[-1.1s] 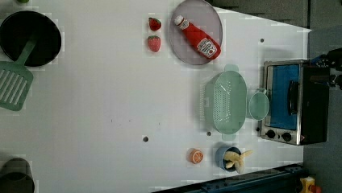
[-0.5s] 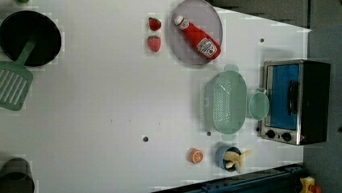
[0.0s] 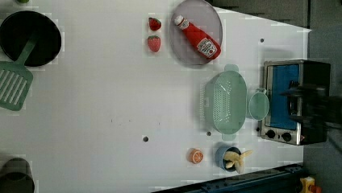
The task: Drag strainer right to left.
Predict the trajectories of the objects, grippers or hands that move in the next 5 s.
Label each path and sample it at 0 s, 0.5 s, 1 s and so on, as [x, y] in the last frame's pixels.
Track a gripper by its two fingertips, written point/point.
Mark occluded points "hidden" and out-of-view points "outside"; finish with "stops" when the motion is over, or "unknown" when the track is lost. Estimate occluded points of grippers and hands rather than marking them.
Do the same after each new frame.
green oval strainer: [224, 102] [224, 102] [224, 102] [224, 102] [221, 102] [209, 101] [192, 109] [172, 112] [155, 110] [138, 108] [125, 111]
black robot gripper: [280, 94]/[289, 117] [228, 100]/[235, 122] [218, 93]/[222, 115] [215, 95]/[214, 119] [211, 92]/[211, 118] [198, 91]/[199, 118] [178, 97]/[179, 124] [152, 99]/[153, 127] [133, 97]/[135, 125] [114, 95]/[116, 123] [108, 103]/[113, 131]

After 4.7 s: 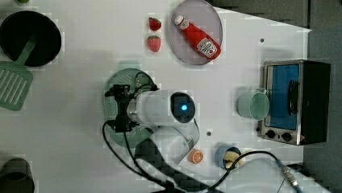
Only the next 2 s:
green oval strainer: [130, 108] [121, 114] stops
black robot gripper: [106, 94]/[108, 123] [112, 109]/[119, 136] [166, 86]/[176, 117] [293, 61]/[296, 93] outside

